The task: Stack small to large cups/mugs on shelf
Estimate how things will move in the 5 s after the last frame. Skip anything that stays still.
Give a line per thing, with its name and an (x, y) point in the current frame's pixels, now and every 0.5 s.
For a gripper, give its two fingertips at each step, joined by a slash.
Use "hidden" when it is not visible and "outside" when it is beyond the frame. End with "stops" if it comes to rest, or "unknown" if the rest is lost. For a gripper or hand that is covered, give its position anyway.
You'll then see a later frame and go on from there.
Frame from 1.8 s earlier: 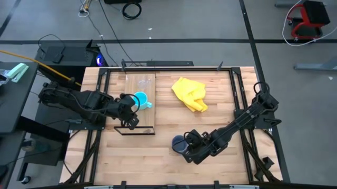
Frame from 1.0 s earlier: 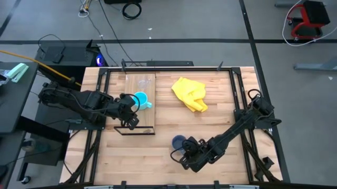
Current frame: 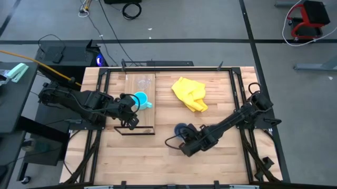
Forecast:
dark blue mug: (182, 131) (184, 124) (186, 124) (189, 125) (190, 125) (190, 125) (190, 125) (190, 125) (190, 124) (188, 119) (188, 119)
robot's left gripper: (136, 115)/(137, 116) (136, 114)/(137, 115) (136, 115)/(137, 115) (136, 115)/(137, 115) (136, 115)/(137, 115) (136, 114)/(136, 115) (136, 114)/(136, 115) (142, 112)/(142, 113) (144, 110)/(145, 111) (144, 110)/(144, 111) (157, 105)/(157, 106)
robot's right gripper: (187, 139)/(189, 138) (190, 131)/(192, 129) (192, 132)/(194, 130) (195, 134)/(198, 131) (203, 130)/(206, 128) (197, 121)/(201, 120) (198, 128)/(202, 126) (196, 138)/(197, 138) (198, 135)/(198, 135) (197, 124)/(197, 124) (199, 119)/(199, 119)

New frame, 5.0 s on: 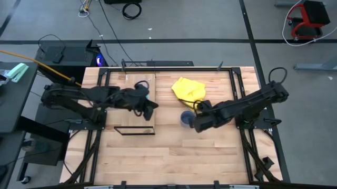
dark blue mug: (188, 119) (188, 119) (188, 119) (187, 119) (182, 119) (178, 118) stops
robot's left gripper: (157, 105)/(157, 106) (174, 112)/(174, 112) (175, 113)/(175, 113) (167, 112)/(167, 112) (156, 108)/(157, 108) (156, 108)/(157, 109) (163, 110)/(164, 110) (168, 111)/(168, 111) (168, 115)/(169, 115) (168, 119)/(169, 119) (167, 117)/(169, 117)
robot's right gripper: (199, 119)/(199, 119) (206, 115)/(208, 114) (199, 114)/(200, 114) (199, 116)/(200, 116) (193, 118)/(194, 118) (183, 112)/(183, 112) (185, 112)/(185, 112) (213, 120)/(214, 119) (220, 123)/(222, 121) (213, 121)/(215, 119) (199, 118)/(202, 116)

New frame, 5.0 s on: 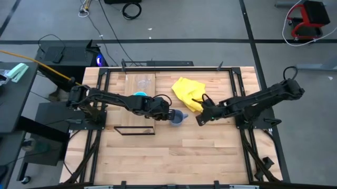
dark blue mug: (177, 118) (177, 118) (175, 119) (172, 119) (169, 120) (169, 120) (170, 121) (169, 121) (168, 122) (167, 120) (162, 114)
robot's left gripper: (167, 117)/(169, 117) (166, 117)/(168, 117) (166, 116)/(168, 116) (163, 117)/(165, 117) (160, 118)/(162, 118) (161, 118)/(161, 118) (160, 118)/(162, 118) (160, 119)/(162, 119) (161, 120)/(163, 120) (163, 119)/(163, 119) (152, 110)/(153, 110)
robot's right gripper: (199, 118)/(202, 116) (192, 115)/(194, 114) (186, 117)/(189, 116) (182, 116)/(184, 115) (176, 116)/(177, 115) (176, 116)/(178, 115) (181, 116)/(183, 114) (181, 117)/(183, 116) (180, 119)/(182, 117) (181, 119)/(182, 117) (186, 115)/(188, 113)

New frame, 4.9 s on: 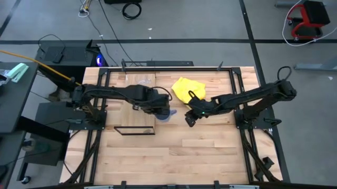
dark blue mug: (164, 114) (154, 114) (144, 112) (140, 113) (137, 114) (137, 116) stops
robot's left gripper: (156, 112)/(157, 112) (144, 110)/(145, 111) (136, 110)/(137, 110) (130, 111)/(131, 111) (130, 111)/(131, 111) (130, 112)/(130, 112) (129, 114)/(130, 114) (130, 115)/(130, 115) (129, 114)/(130, 115) (129, 114)/(131, 115) (126, 108)/(130, 109)
robot's right gripper: (185, 115)/(186, 114) (189, 113)/(190, 112) (189, 116)/(190, 115) (189, 113)/(190, 112) (189, 112)/(189, 111) (188, 111)/(188, 111) (188, 112)/(188, 111) (188, 112)/(188, 111) (188, 112)/(188, 111) (188, 112)/(188, 111) (180, 107)/(181, 107)

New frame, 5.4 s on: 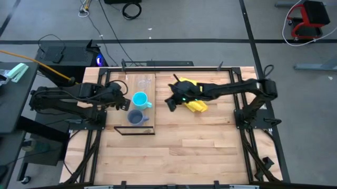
robot's left gripper: (123, 100)/(126, 102) (122, 98)/(125, 100) (123, 97)/(126, 98) (124, 96)/(127, 98) (118, 93)/(121, 94) (121, 92)/(123, 93) (123, 91)/(124, 91) (125, 90)/(126, 91) (125, 90)/(126, 91) (125, 90)/(126, 91) (122, 86)/(123, 87)
robot's right gripper: (166, 102)/(166, 101) (153, 106)/(153, 106) (154, 107)/(154, 107) (152, 104)/(152, 104) (150, 106)/(150, 106) (149, 108)/(149, 108) (149, 108)/(149, 108) (150, 105)/(150, 105) (149, 99)/(149, 99) (150, 96)/(150, 96) (153, 81)/(153, 81)

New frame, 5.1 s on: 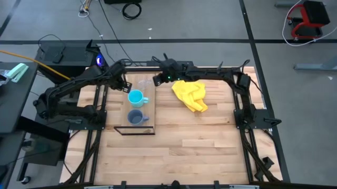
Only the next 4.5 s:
robot's left gripper: (122, 86)/(123, 86) (124, 84)/(125, 85) (124, 85)/(125, 85) (124, 84)/(125, 85) (123, 83)/(124, 84) (126, 85)/(127, 85) (126, 80)/(127, 80) (132, 87)/(133, 87) (137, 97)/(137, 97) (131, 102)/(130, 104)
robot's right gripper: (155, 79)/(155, 79) (155, 80)/(155, 80) (152, 80)/(152, 80) (146, 82)/(146, 82) (151, 81)/(151, 81) (168, 84)/(168, 84) (194, 86)/(195, 86) (212, 104)/(212, 104) (221, 112)/(221, 112) (232, 106)/(232, 106)

